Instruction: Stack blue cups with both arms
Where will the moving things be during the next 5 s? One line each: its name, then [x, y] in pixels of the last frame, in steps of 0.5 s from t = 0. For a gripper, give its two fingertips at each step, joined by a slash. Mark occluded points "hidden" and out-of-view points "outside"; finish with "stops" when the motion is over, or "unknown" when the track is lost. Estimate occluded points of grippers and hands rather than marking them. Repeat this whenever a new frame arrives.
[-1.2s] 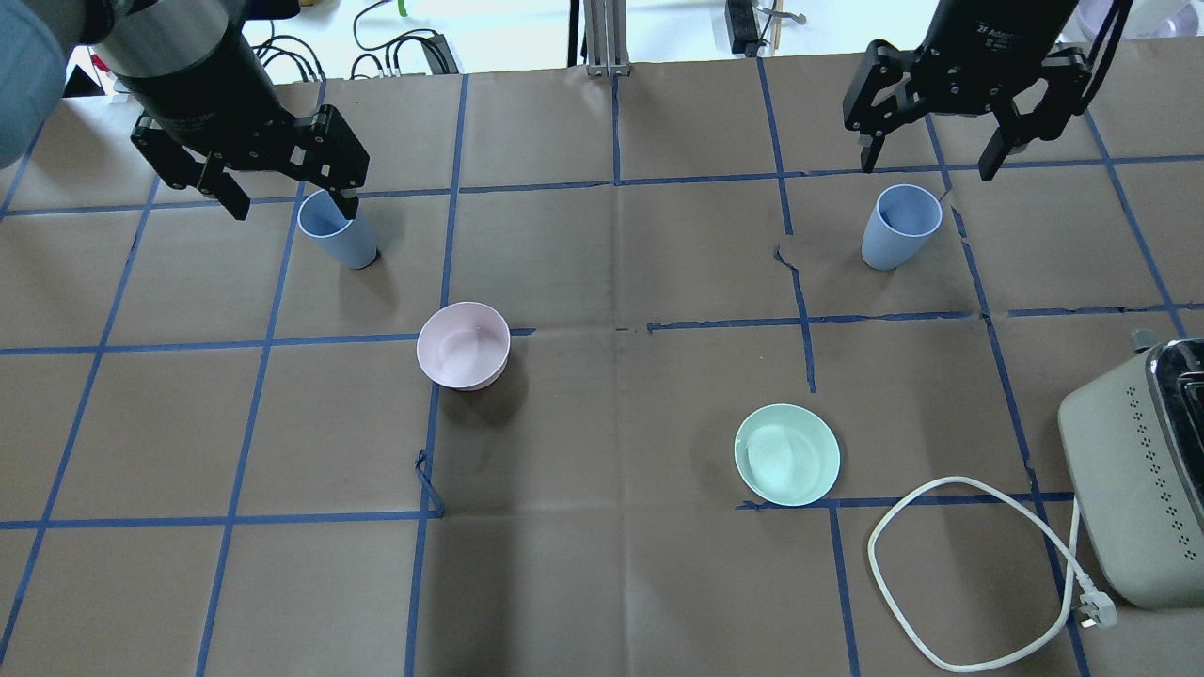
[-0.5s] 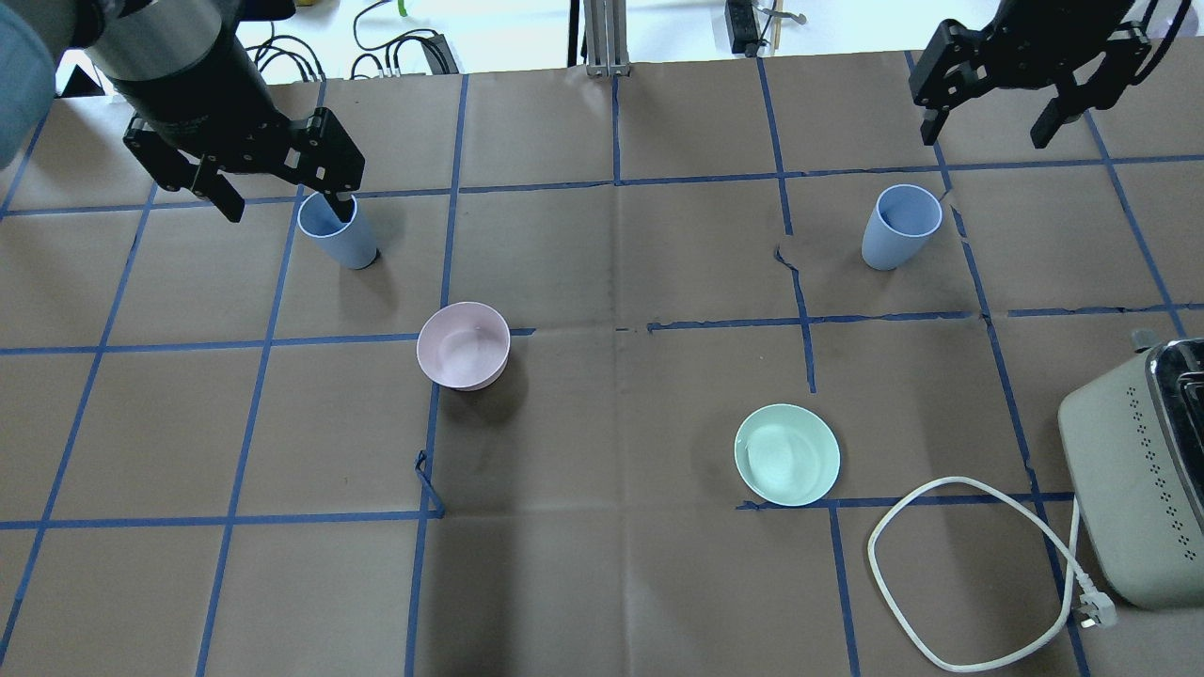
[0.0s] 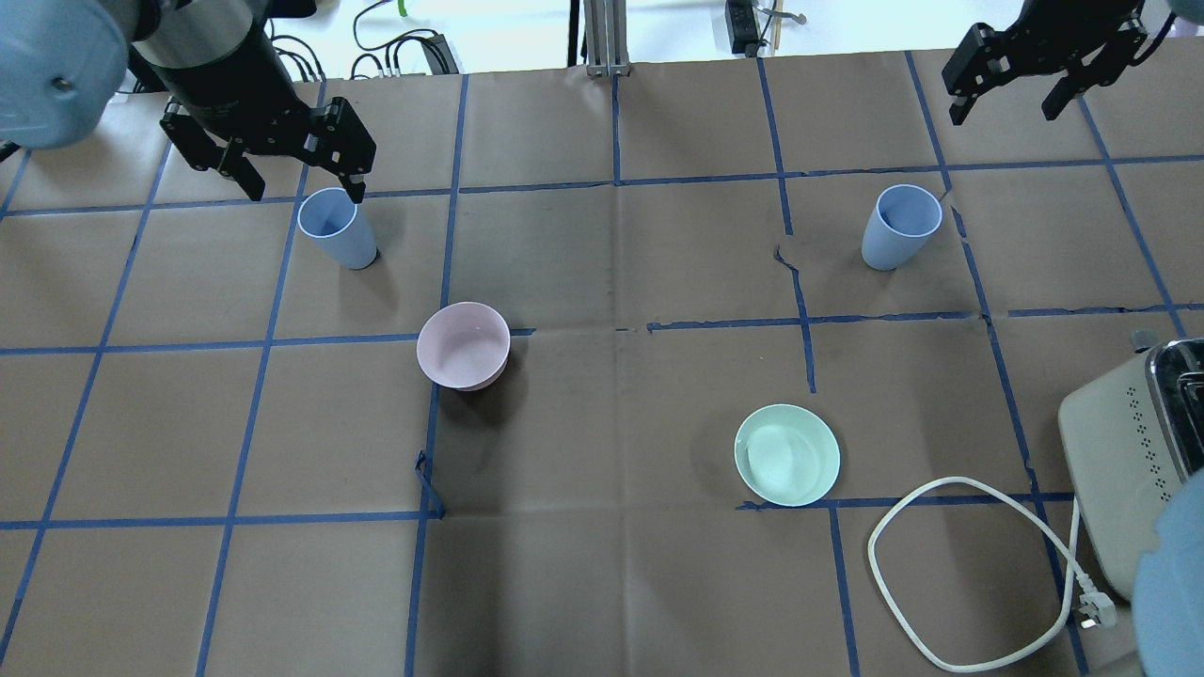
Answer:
blue cup: [339, 228] [339, 228] [339, 228] [339, 229] [348, 231] [387, 216] [428, 202] [498, 213] [569, 225] [601, 228] [605, 225]
blue cup: [901, 226] [901, 226] [901, 226] [901, 226] [902, 222] [908, 199] [915, 176] [938, 168] [961, 160] [956, 149] [931, 136]
robot's left gripper: [264, 194]/[356, 195] [287, 176]/[363, 176] [319, 197]/[386, 197] [337, 222]/[397, 221] [362, 236]/[386, 236] [373, 226]/[377, 226] [456, 197]/[460, 197] [578, 203]/[582, 203] [611, 216]/[615, 216] [621, 230]/[635, 230] [584, 199]/[645, 204]
robot's right gripper: [957, 119]/[1043, 115] [941, 157]/[1014, 152] [920, 194]/[987, 189] [912, 205]/[977, 200] [915, 211]/[957, 209] [930, 206]/[934, 206] [950, 164]/[954, 164] [1012, 119]/[1016, 119] [1017, 137]/[1022, 137] stops

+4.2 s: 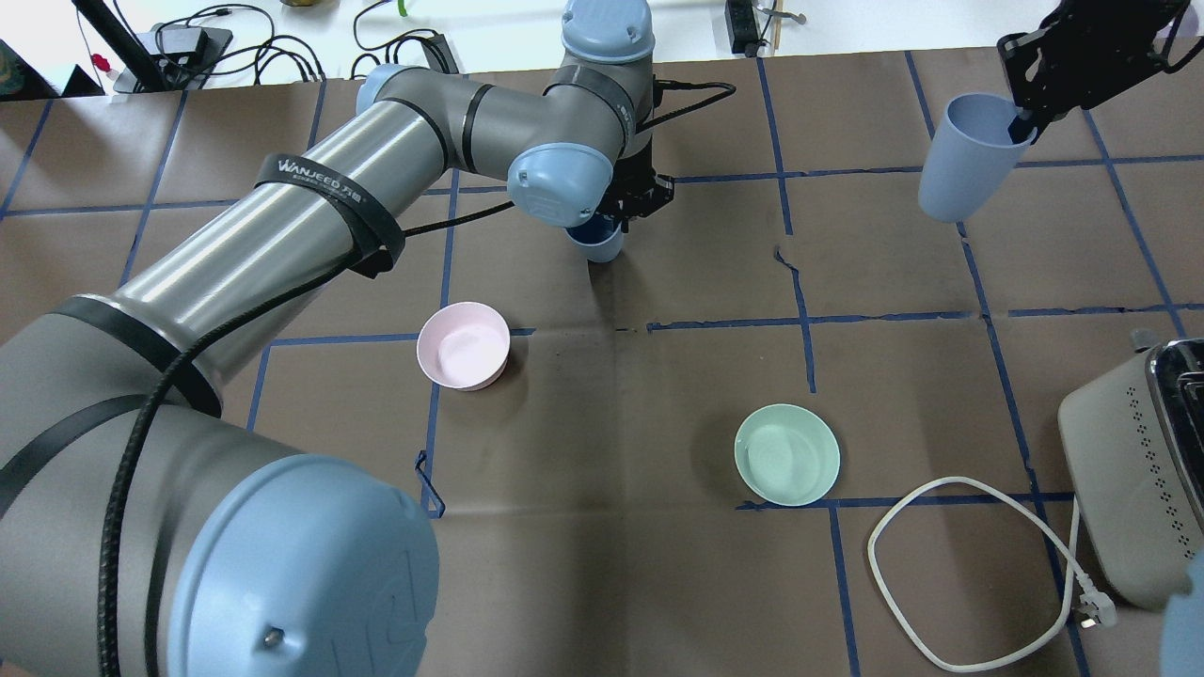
blue cup: [971, 156] [945, 143] [920, 130] [817, 122] [668, 122] [632, 149] [609, 171] [609, 183] [609, 191] stops
robot's left gripper: [619, 224]/[624, 224] [611, 222]/[646, 224] [539, 188]/[607, 192] [393, 202]/[480, 199] [343, 241]/[438, 237] [332, 261]/[428, 257] stops
robot's right gripper: [1016, 139]/[1021, 139] [1015, 140]/[1019, 141] [1003, 125]/[1007, 126] [860, 100]/[864, 101] [696, 117]/[700, 118] [646, 152]/[650, 153] [642, 170]/[646, 172] [642, 179]/[645, 180] [625, 142]/[680, 163] [735, 97]/[819, 116] [843, 155]/[942, 166]

